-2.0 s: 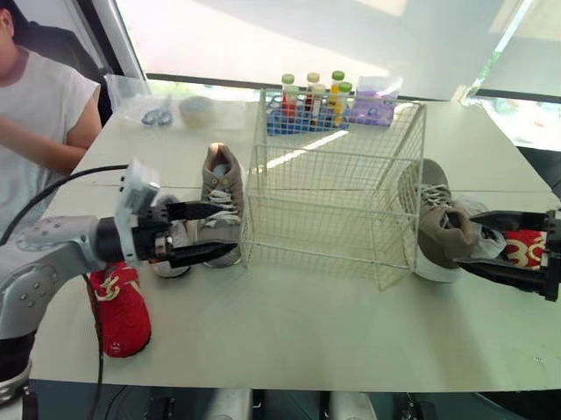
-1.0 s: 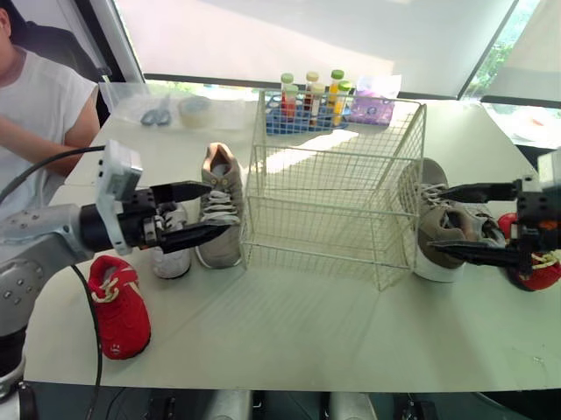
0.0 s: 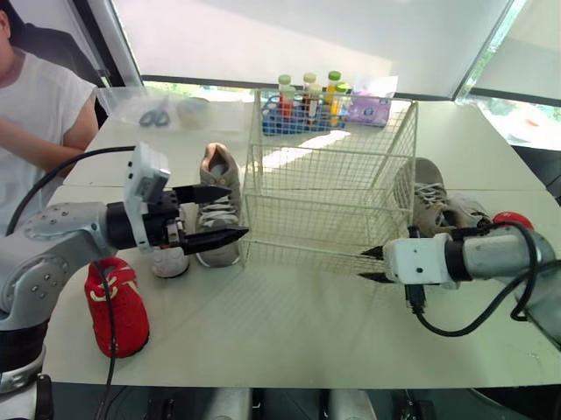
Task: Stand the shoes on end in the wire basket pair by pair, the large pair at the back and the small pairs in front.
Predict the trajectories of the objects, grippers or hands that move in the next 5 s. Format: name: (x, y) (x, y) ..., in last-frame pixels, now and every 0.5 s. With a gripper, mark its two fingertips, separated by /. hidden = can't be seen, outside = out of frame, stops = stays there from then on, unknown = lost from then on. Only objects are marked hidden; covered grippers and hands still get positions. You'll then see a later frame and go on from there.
white wire basket: (329, 185) (322, 179) (323, 175) (327, 173) (328, 174) (328, 175) (328, 176) (326, 176) (325, 175) stops
large grey sneaker: (430, 219) (430, 219) (430, 219) (430, 219) (431, 219) (432, 219) (431, 218) (428, 217) (421, 216) (406, 205) (360, 153)
left gripper: (232, 191)/(250, 229) (232, 189)/(250, 227) (231, 188)/(250, 227) (231, 187)/(251, 226) (233, 184)/(253, 223) (234, 180)/(254, 219) (239, 179)/(257, 219) (245, 181)/(260, 221) (246, 182)/(261, 222) (241, 174)/(256, 211) (213, 133)/(225, 157)
right gripper: (359, 254)/(357, 275) (364, 249)/(362, 257) (372, 236)/(370, 245) (376, 228)/(371, 241) (398, 184)/(387, 215) (419, 141)/(402, 190) (442, 161)/(418, 201) (465, 224)/(433, 237) (453, 226)/(433, 234) (440, 216)/(428, 222) (418, 157)/(409, 171)

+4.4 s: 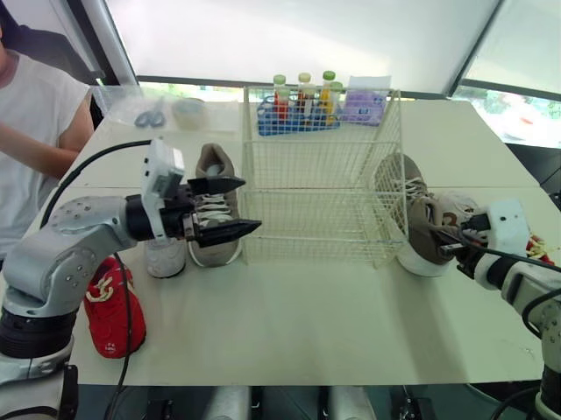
large grey sneaker: (415, 215) (369, 163) (323, 112) (282, 121) (277, 123) (291, 77) (307, 70) (316, 61) (320, 35) (349, 14) (372, 58)
small white shoe: (464, 225) (462, 223) (460, 221) (459, 220) (459, 220) (459, 220) (459, 220) (459, 220) (459, 220) (458, 220) (455, 217)
small white shoe: (165, 237) (162, 237) (159, 237) (158, 237) (158, 237) (158, 234) (158, 234) (158, 234) (158, 234) (157, 235) (153, 237)
small red shoe: (521, 246) (518, 244) (515, 241) (514, 241) (514, 241) (514, 241) (514, 241) (514, 241) (514, 241) (513, 240) (510, 237)
left gripper: (246, 182)/(262, 222) (219, 141)/(231, 168) (191, 100)/(200, 114) (196, 102)/(206, 109) (209, 115)/(218, 121) (206, 102)/(214, 102) (221, 106)/(230, 104) (229, 112)/(239, 111) (228, 126)/(240, 130) (224, 137)/(239, 147) (225, 138)/(241, 152)
right gripper: (444, 228)/(432, 232) (423, 169)/(413, 181) (401, 111)/(393, 131) (361, 110)/(359, 130) (356, 100)/(360, 130) (458, 67)/(437, 96) (398, 68)/(383, 74) (361, 58)/(351, 52) (375, 22)/(364, 20) (410, 2)/(397, 8) (401, 20)/(387, 50)

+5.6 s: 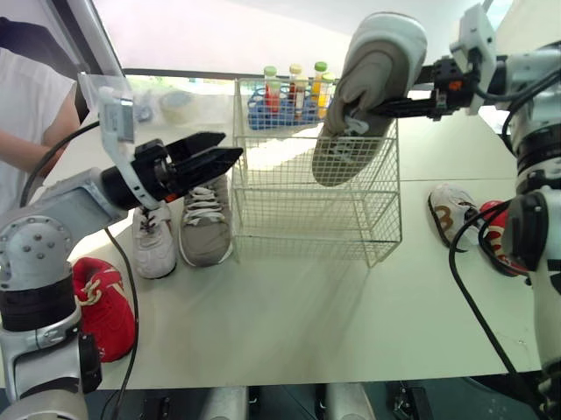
white wire basket: (316, 171) (316, 171) (311, 171) (325, 171) (325, 171) (325, 171) (325, 171) (325, 171) (325, 171) (325, 171) (333, 174)
large grey sneaker: (368, 99) (364, 108) (357, 109) (373, 111) (373, 111) (373, 111) (373, 111) (377, 110) (377, 110) (375, 110) (382, 115)
large grey sneaker: (205, 207) (205, 207) (202, 205) (215, 199) (215, 199) (211, 195) (198, 109) (218, 22) (276, 10) (288, 57) (298, 89)
small white shoe: (455, 217) (455, 217) (451, 216) (465, 222) (465, 222) (465, 222) (465, 222) (465, 222) (465, 222) (465, 222) (468, 227)
small white shoe: (153, 237) (153, 237) (153, 237) (164, 229) (164, 229) (164, 229) (160, 231) (165, 229) (165, 229) (163, 229) (172, 228)
small red shoe: (510, 237) (510, 237) (506, 235) (516, 242) (516, 242) (516, 242) (516, 242) (516, 242) (516, 242) (516, 242) (522, 247)
left gripper: (226, 135)/(244, 150) (232, 136)/(252, 153) (145, 125)/(177, 137) (188, 150)/(195, 152) (205, 156)/(213, 158) (189, 160)/(201, 164) (165, 63)/(179, 68) (175, 0)/(195, 0) (244, 0)/(265, 0) (243, 0)/(266, 7) (273, 37)/(299, 58)
right gripper: (386, 79)/(368, 110) (405, 69)/(386, 117) (432, 48)/(420, 115) (342, 126)/(343, 200) (344, 129)/(339, 206) (345, 128)/(339, 204) (347, 129)/(341, 203) (340, 129)/(333, 199) (339, 130)/(329, 201) stops

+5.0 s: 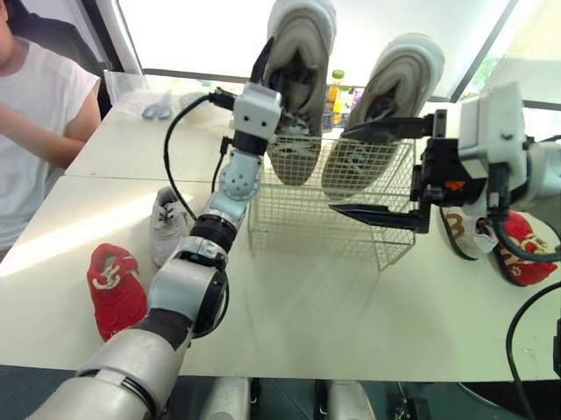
white wire basket: (333, 174) (333, 174) (333, 174) (331, 174) (323, 173) (323, 173) (322, 173) (317, 171) stops
large grey sneaker: (382, 115) (382, 117) (381, 116) (379, 115) (370, 114) (370, 114) (367, 113) (364, 110) stops
large grey sneaker: (298, 89) (295, 108) (292, 107) (290, 107) (280, 107) (280, 107) (277, 106) stops
small white shoe: (468, 227) (468, 227) (468, 227) (467, 226) (460, 222) (459, 220) (468, 179) (542, 7) (342, 78) (289, 113) (289, 109)
small white shoe: (172, 228) (175, 228) (172, 228) (170, 229) (165, 233) stops
small red shoe: (522, 247) (522, 247) (522, 247) (520, 246) (512, 241) (512, 241) (510, 241) (501, 241) stops
left gripper: (273, 37)/(299, 58) (244, 90)/(288, 113) (234, 100)/(270, 128) (241, 140)/(263, 173) (254, 146)/(277, 182) (255, 148)/(280, 184) (256, 140)/(280, 175) (252, 104)/(269, 129) (232, 92)/(244, 99) (235, 104)/(246, 108) (240, 102)/(251, 103)
right gripper: (340, 135)/(328, 206) (339, 131)/(329, 204) (386, 107)/(360, 168) (481, 161)/(441, 185) (478, 218)/(449, 227) (466, 222)/(447, 234) (459, 216)/(445, 227) outside (361, 98)/(352, 131) (339, 115)/(336, 146) (378, 61)/(349, 143)

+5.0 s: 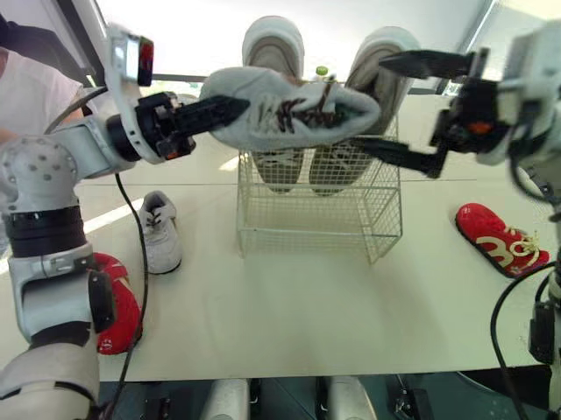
large grey sneaker: (362, 110) (359, 108) (359, 108) (359, 108) (359, 108) (358, 108) (352, 108) stops
large grey sneaker: (274, 104) (269, 104) (269, 104) (269, 104) (269, 104) (266, 103) (260, 102) stops
small white shoe: (289, 109) (309, 61) (316, 58) (324, 71) (359, 115) (362, 147) (354, 170) (345, 173) stops
small white shoe: (160, 233) (154, 234) (156, 234) (156, 234) (156, 235) (153, 237) (150, 238) stops
small red shoe: (501, 241) (496, 238) (496, 238) (496, 238) (496, 238) (493, 235) (488, 233) stops
left gripper: (240, 102)/(251, 103) (252, 68)/(264, 65) (258, 66)/(268, 62) (252, 80)/(263, 80) (241, 120)/(253, 129) (247, 126)/(261, 139) (252, 131)/(268, 147) (248, 138)/(266, 155) (215, 154)/(231, 168) (157, 191)/(167, 196) (140, 215)/(151, 213)
right gripper: (378, 61)/(349, 143) (353, 106)/(345, 119) (337, 42)/(328, 38) (343, 56)/(332, 60) (370, 97)/(356, 113) (382, 121)/(372, 150) (367, 142)/(362, 176) (368, 127)/(361, 178) (371, 110)/(368, 170) (336, 120)/(340, 189) (331, 121)/(336, 192)

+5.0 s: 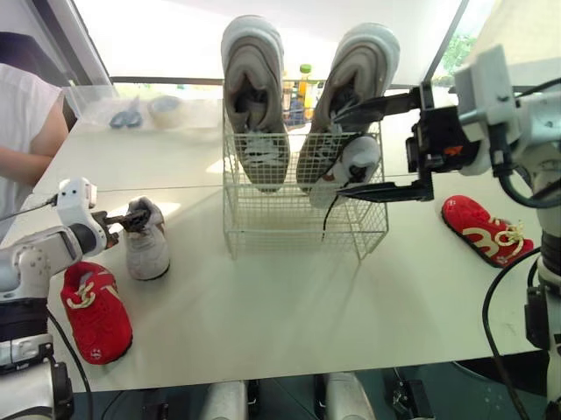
large grey sneaker: (256, 102) (260, 102) (264, 103) (269, 104) (271, 104) (268, 106) (260, 108) stops
small white shoe: (146, 239) (147, 232) (196, 176) (258, 108) (272, 121) (273, 155) (288, 168) (287, 167) (286, 166) (285, 167) (282, 172)
left gripper: (140, 215)/(151, 213) (140, 203)/(152, 200) (180, 139)/(197, 139) (231, 61)/(252, 66) (246, 86)/(261, 108) (252, 126)/(264, 145) (237, 133)/(284, 165) (238, 124)/(284, 160) (239, 116)/(285, 155) (237, 118)/(278, 159) (233, 139)/(261, 176)
right gripper: (331, 121)/(336, 192) (333, 117)/(335, 190) (333, 115)/(333, 186) (332, 113)/(331, 181) (331, 115)/(330, 183) (330, 115)/(330, 184) (330, 113)/(329, 184) (331, 113)/(328, 183) (331, 114)/(327, 182) (358, 121)/(347, 182) (424, 139)/(401, 183)

